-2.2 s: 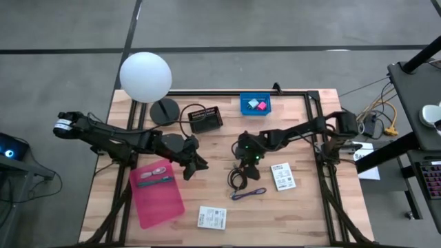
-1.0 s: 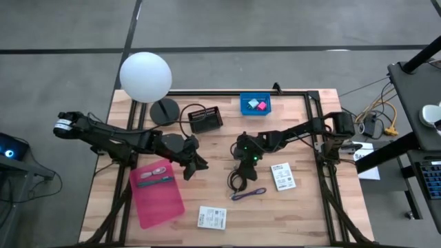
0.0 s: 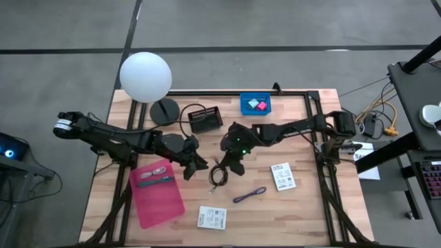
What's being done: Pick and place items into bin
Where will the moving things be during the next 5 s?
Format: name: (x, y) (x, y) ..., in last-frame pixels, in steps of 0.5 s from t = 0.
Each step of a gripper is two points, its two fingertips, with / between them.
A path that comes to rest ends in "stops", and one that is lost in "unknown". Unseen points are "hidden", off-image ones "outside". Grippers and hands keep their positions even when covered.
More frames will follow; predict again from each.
coiled black cable: (218, 176) (216, 173) (216, 169) (215, 168) (215, 167) (214, 167) (204, 179) (194, 182) (169, 186) (156, 189) (154, 191)
robot's left gripper: (207, 164)/(208, 167) (208, 164)/(208, 167) (207, 162)/(209, 167) (207, 164)/(211, 168) (208, 167)/(211, 171) (209, 168)/(209, 169) (205, 179)/(205, 179) (194, 182)/(194, 182) (171, 184)/(171, 184) (157, 188)/(157, 188) (154, 191)/(154, 191)
robot's right gripper: (220, 167)/(220, 167) (218, 163)/(218, 163) (218, 159)/(218, 159) (216, 157)/(216, 157) (215, 156)/(215, 156) (215, 156)/(215, 156) (215, 154)/(215, 152) (220, 153)/(220, 149) (224, 152)/(224, 149) stops

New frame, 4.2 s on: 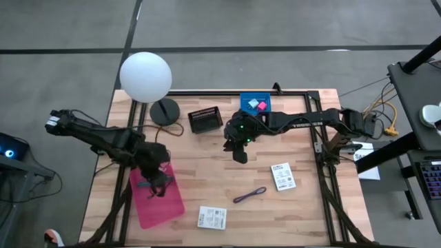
coiled black cable: (158, 187) (155, 189) (153, 191) (152, 193) stops
robot's left gripper: (160, 186)/(160, 186) (154, 189)/(154, 189) (154, 192)/(154, 192) (151, 190)/(154, 195) (150, 191)/(154, 198) (180, 183)/(183, 190) (196, 171)/(197, 179) stops
robot's right gripper: (224, 151)/(224, 148) (224, 149)/(224, 147) (225, 149)/(224, 147) (225, 149)/(224, 147) (225, 149)/(224, 147) (225, 150)/(225, 148) (239, 165)/(238, 161) (259, 185)/(254, 177) (263, 194)/(259, 185) (260, 197)/(257, 188) (262, 194)/(260, 190)

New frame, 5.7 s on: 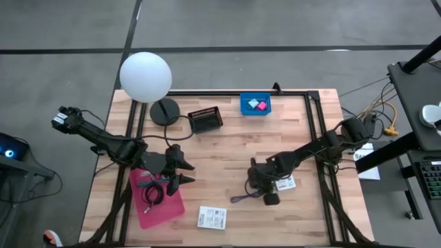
bundled purple cable: (247, 196) (233, 189) (222, 172) (214, 158) (213, 155) (213, 155) (214, 156) (205, 161) (185, 181) (169, 190) (162, 196)
robot's left gripper: (194, 170)/(195, 180) (198, 164)/(199, 175) (203, 159)/(204, 171) (206, 146)/(209, 157) (209, 143)/(212, 154) (215, 148)/(217, 155) (216, 150)/(216, 151) (206, 156)/(207, 156) (190, 178)/(190, 179) (171, 190)/(171, 190) (166, 193)/(166, 193)
robot's right gripper: (259, 194)/(259, 194) (245, 190)/(245, 190) (224, 171)/(224, 171) (218, 165)/(218, 164) (218, 162)/(218, 162) (218, 161)/(218, 161) (218, 161)/(218, 161) (219, 167)/(220, 161) (222, 169)/(223, 161) stops

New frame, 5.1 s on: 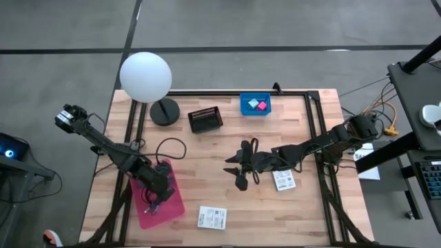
bundled purple cable: (161, 197) (166, 195) (172, 197) stops
robot's left gripper: (166, 193)/(166, 193) (166, 191)/(168, 193) (165, 193)/(168, 197) (175, 195)/(176, 199) (189, 184)/(187, 190) (195, 180)/(195, 187) (198, 189)/(200, 193) (207, 205)/(210, 206) (202, 207)/(207, 207) (197, 214)/(202, 213) (197, 215)/(202, 215)
robot's right gripper: (223, 169)/(225, 162) (223, 169)/(225, 162) (223, 169)/(225, 162) (224, 171)/(225, 160) (238, 170)/(241, 156) (241, 181)/(242, 168) (240, 182)/(240, 169) (240, 184)/(238, 171) (240, 199)/(236, 183) (242, 215)/(233, 202) (239, 219)/(230, 208)

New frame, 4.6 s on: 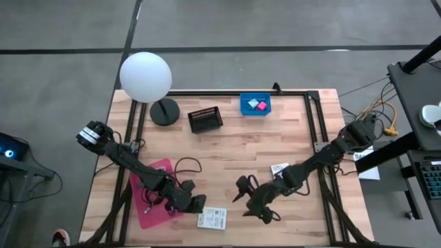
coiled black cable: (152, 195) (152, 196) (152, 197) (152, 197) (152, 197) (155, 194) (157, 192) (161, 192) stops
bundled purple cable: (172, 197) (172, 198) (172, 199) (172, 200) (172, 200) (174, 199) (177, 198) (181, 197) stops
hard drive with white label: (212, 218) (212, 218) (212, 218) (212, 218) (212, 218) (213, 219) (214, 221) (216, 224) stops
pink tray: (156, 194) (157, 194) (158, 195) (158, 195) (158, 195) (160, 192) (162, 190) (166, 190) stops
bundled white cable: (153, 173) (154, 173) (154, 173) (154, 174) (154, 174) (158, 170) (162, 168) (165, 167) stops
bundled teal cable: (156, 182) (156, 182) (156, 182) (156, 183) (156, 183) (161, 180) (164, 178) (167, 178) stops
robot's left gripper: (196, 213)/(202, 213) (197, 215)/(202, 215) (197, 213)/(201, 214) (203, 212)/(208, 212) (199, 213)/(204, 213) (200, 216)/(205, 216) (200, 217)/(205, 218) (206, 220)/(211, 220) (214, 217)/(218, 218) (216, 220)/(218, 224) (203, 224)/(204, 229)
robot's right gripper: (242, 215)/(233, 203) (238, 219)/(229, 208) (236, 220)/(228, 209) (236, 220)/(228, 208) (238, 222)/(230, 211) (239, 223)/(231, 213) (241, 225)/(232, 218) (241, 225)/(233, 217) (241, 221)/(233, 213) (244, 219)/(236, 211) (244, 219)/(237, 210)

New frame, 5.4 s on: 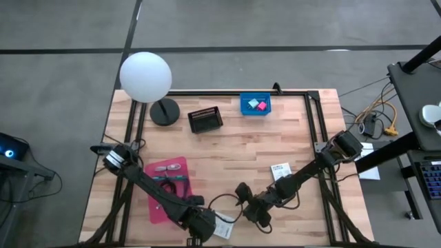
robot's left gripper: (201, 227)/(201, 227) (203, 226)/(203, 226) (207, 225)/(207, 226) (210, 228)/(210, 228) (201, 221)/(201, 221) (208, 225)/(208, 225) (215, 223)/(215, 223) (221, 216)/(221, 216) (220, 214)/(220, 214) (208, 220)/(208, 220) (211, 221)/(211, 221)
robot's right gripper: (242, 215)/(236, 206) (247, 214)/(240, 206) (247, 232)/(239, 225) (244, 232)/(237, 225) (241, 233)/(233, 226) (242, 231)/(234, 225) (242, 232)/(234, 226) (240, 237)/(232, 230) (240, 237)/(232, 229) (240, 237)/(232, 229) (240, 230)/(232, 224)

